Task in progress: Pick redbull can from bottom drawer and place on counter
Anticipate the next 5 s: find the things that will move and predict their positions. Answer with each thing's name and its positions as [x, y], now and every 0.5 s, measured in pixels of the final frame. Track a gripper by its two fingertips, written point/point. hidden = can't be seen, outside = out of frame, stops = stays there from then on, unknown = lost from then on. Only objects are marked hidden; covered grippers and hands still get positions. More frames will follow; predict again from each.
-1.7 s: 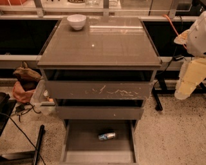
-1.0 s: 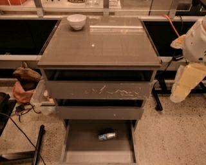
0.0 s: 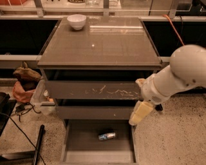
robot gripper: [132, 124]/[136, 81] [127, 124]/[133, 83] [121, 125]/[130, 84] [102, 146]/[112, 109] [97, 148]/[108, 113] [98, 147]/[110, 113] [100, 148]/[114, 118] [103, 150]/[118, 124] [103, 152]/[119, 128] [102, 153]/[117, 129] [100, 147]/[116, 125]

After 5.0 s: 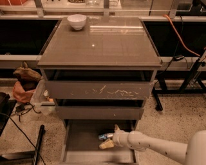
robot gripper: [100, 147]/[116, 125] [101, 143]/[116, 122] [102, 141]/[116, 121] [101, 142]/[115, 122] [100, 142]/[113, 122] [99, 143]/[111, 123] [98, 144]/[110, 124] [98, 145]/[110, 125] [98, 145]/[109, 125] [97, 144]/[108, 126] [98, 141]/[104, 129]

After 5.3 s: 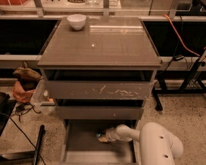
blue and silver Red Bull can: [105, 136] [108, 132] [112, 128] [115, 125] [116, 124] [116, 124] [120, 112] [124, 99] [121, 90] [120, 78] [118, 66]
robot gripper: [98, 139]/[102, 132] [102, 135]/[106, 127] [105, 131]/[110, 123] [108, 128]/[113, 119] [108, 127]/[114, 118] [109, 127]/[114, 117] [111, 117]/[117, 106] [114, 105]/[120, 92] [111, 96]/[117, 82] [110, 85]/[115, 70] [108, 74]/[114, 58]

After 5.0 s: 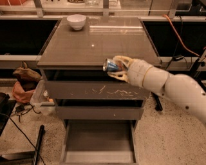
blue and silver Red Bull can: [118, 66] [114, 57] [109, 48] [105, 43] [102, 47] [102, 47] [102, 47] [103, 45] [103, 45] [103, 46] [103, 47]
robot gripper: [108, 74]/[114, 58] [104, 64]/[109, 49] [101, 54]/[104, 40] [97, 49]/[99, 35] [93, 52]/[96, 40] [93, 52]/[95, 40] [93, 52]/[96, 39] [93, 53]/[100, 33] [93, 54]/[103, 27] [92, 52]/[103, 21] [90, 42]/[101, 8]

